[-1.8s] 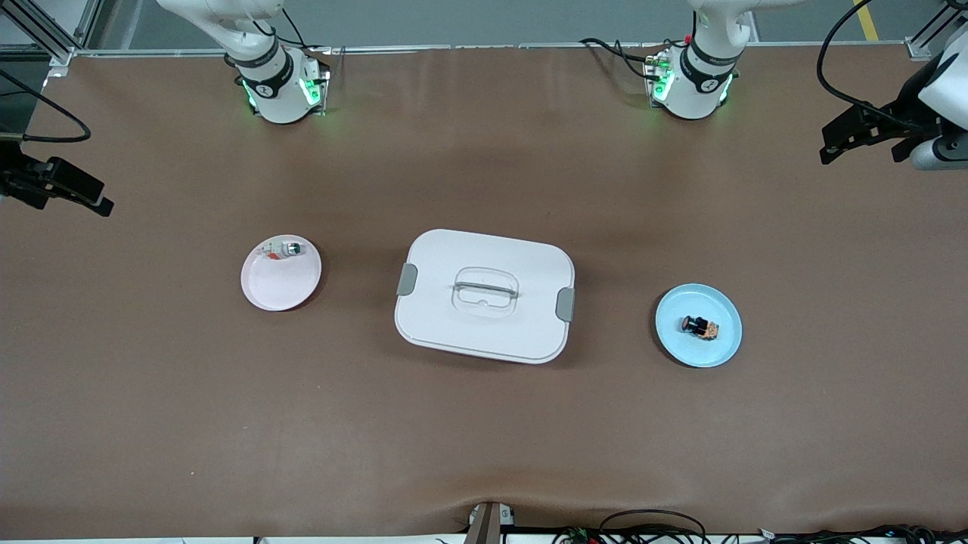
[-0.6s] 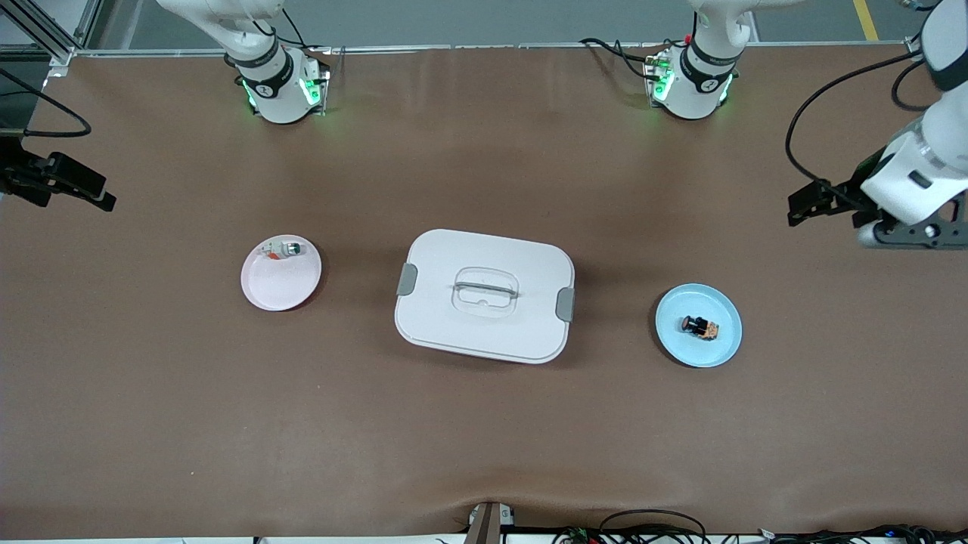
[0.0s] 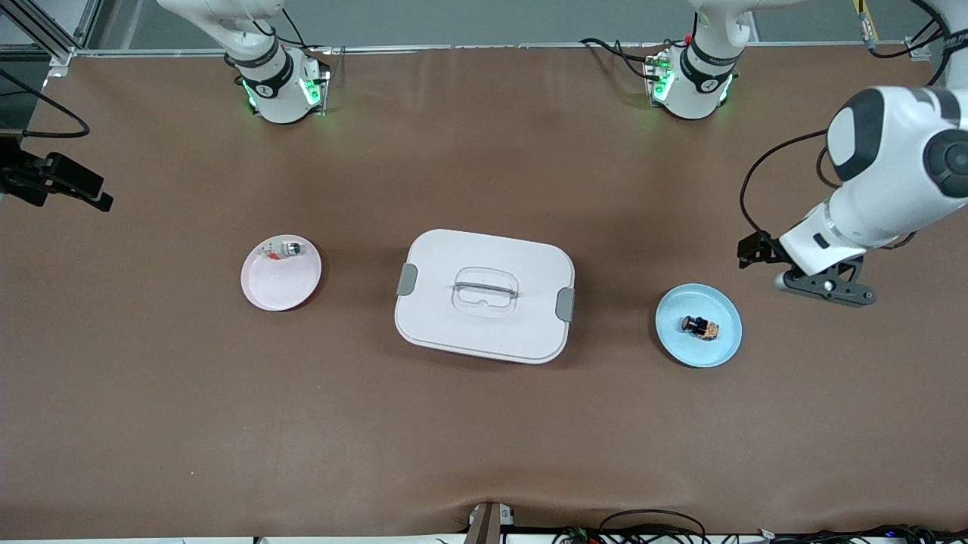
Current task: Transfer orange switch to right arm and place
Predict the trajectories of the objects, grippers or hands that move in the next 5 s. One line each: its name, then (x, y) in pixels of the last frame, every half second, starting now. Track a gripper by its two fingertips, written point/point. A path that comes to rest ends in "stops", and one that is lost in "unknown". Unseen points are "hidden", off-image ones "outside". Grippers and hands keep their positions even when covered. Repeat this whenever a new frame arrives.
orange and black switch: (700, 326) (700, 326) (700, 326) (700, 326) (700, 326) (700, 326) (700, 326) (703, 315) (706, 305) (669, 283) (614, 262)
robot's left gripper: (743, 264)/(794, 276) (716, 292)/(761, 305) (705, 303)/(747, 317) (697, 313)/(738, 327) (688, 320)/(727, 334) (681, 322)/(719, 335) (682, 323)/(710, 333) (688, 325)/(718, 336) (701, 311)/(735, 324) (668, 287)/(704, 292) (590, 261)/(624, 251)

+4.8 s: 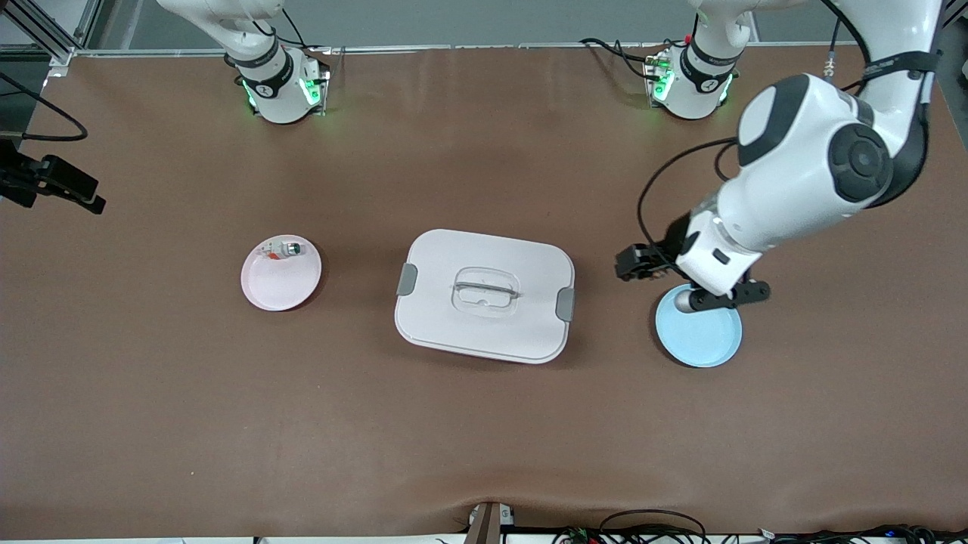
orange and black switch: (638, 267) (569, 252) (505, 236) (464, 216) (445, 211) (431, 205) (427, 202) (428, 203) (432, 208) (438, 215) (445, 222)
robot's left gripper: (622, 273)/(657, 269) (542, 254)/(573, 238) (487, 255)/(507, 226) (453, 249)/(462, 214) (426, 237)/(432, 200) (423, 232)/(430, 196) (420, 226)/(426, 190) (424, 230)/(431, 194) (426, 231)/(432, 195) (431, 239)/(440, 192) (444, 245)/(455, 198)
robot's right gripper: (35, 202)/(99, 208) (62, 196)/(127, 199) (175, 205)/(226, 197) (272, 203)/(307, 191) (368, 177)/(399, 158) (400, 199)/(433, 183) (410, 219)/(444, 207) (426, 214)/(450, 205) (434, 214)/(447, 209) (441, 209)/(454, 204) (447, 215)/(460, 211)

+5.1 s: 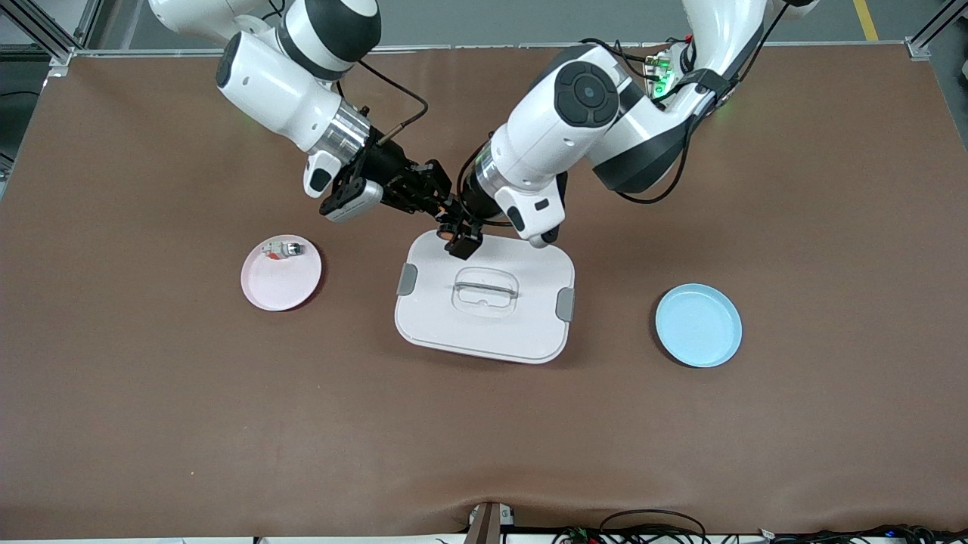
orange and black switch: (446, 224) (419, 237) (352, 249) (285, 255) (263, 260) (267, 265) (274, 270) (279, 276) stops
robot's left gripper: (450, 248)/(462, 201) (487, 268)/(504, 222) (566, 295)/(595, 256) (664, 312)/(710, 285) (746, 293)/(803, 277) (772, 255)/(834, 240) (768, 248)/(829, 233) (766, 251)/(827, 237) (765, 259)/(826, 247) (777, 260)/(840, 251) (802, 223)/(865, 218)
robot's right gripper: (448, 218)/(461, 213) (412, 233)/(426, 224) (339, 252)/(351, 238) (270, 264)/(276, 248) (249, 269)/(253, 254) (259, 270)/(263, 257) (268, 281)/(271, 268) (273, 283)/(277, 270) (274, 288)/(278, 270) (264, 296)/(269, 257) (203, 298)/(220, 253)

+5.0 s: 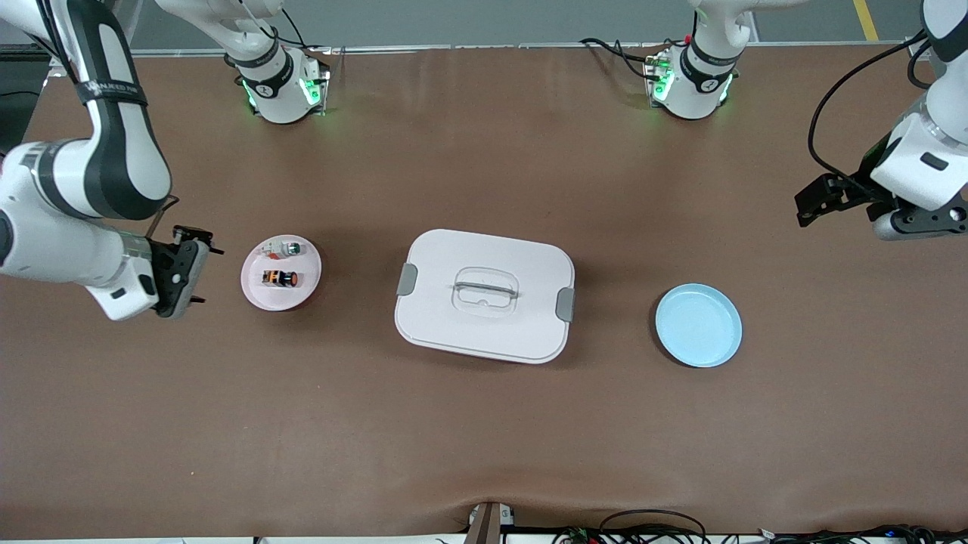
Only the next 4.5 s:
robot's left gripper: (802, 221)/(866, 216) (796, 194)/(860, 190) (799, 177)/(865, 175) (797, 177)/(862, 175) (798, 176)/(864, 174) (810, 177)/(874, 174) (822, 177)/(887, 175) stops
robot's right gripper: (197, 298)/(216, 254) (138, 283)/(179, 247) (90, 245)/(145, 227) (51, 230)/(112, 220) (49, 207)/(110, 205) (56, 195)/(116, 193) (60, 190)/(120, 188) (57, 186)/(115, 192) (46, 186)/(104, 191) (42, 187)/(100, 192)

